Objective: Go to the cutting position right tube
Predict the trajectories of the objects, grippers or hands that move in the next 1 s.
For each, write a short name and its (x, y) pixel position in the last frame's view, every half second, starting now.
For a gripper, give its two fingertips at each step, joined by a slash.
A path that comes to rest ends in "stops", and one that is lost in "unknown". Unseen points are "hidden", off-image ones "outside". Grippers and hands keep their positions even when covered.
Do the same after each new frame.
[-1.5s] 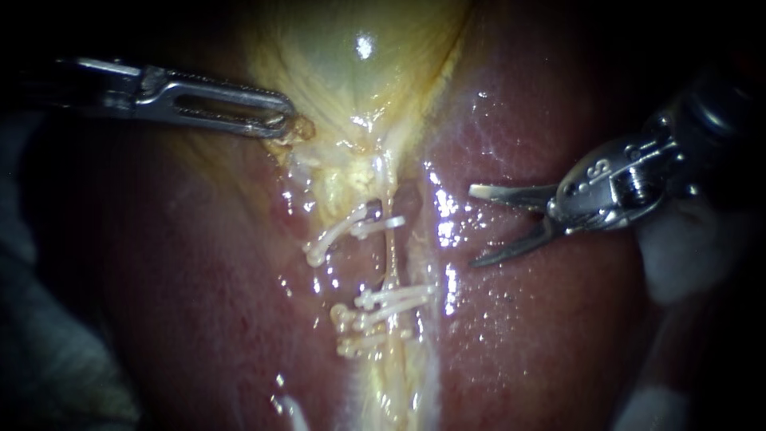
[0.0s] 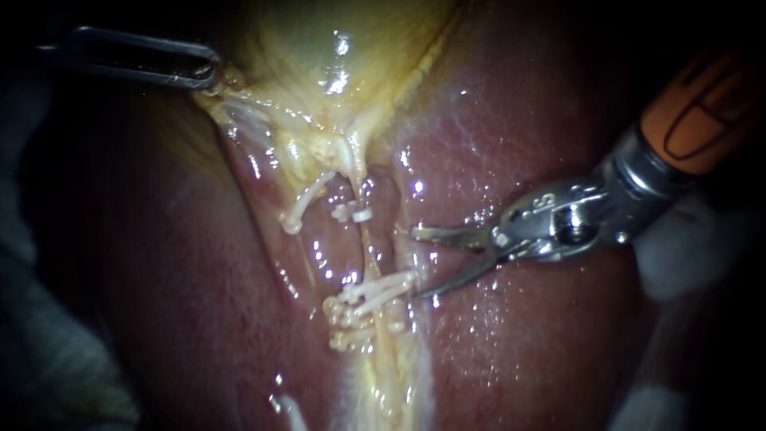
right gripper: (410, 233)/(412, 298) (377, 233)/(373, 289) (328, 235)/(328, 286)

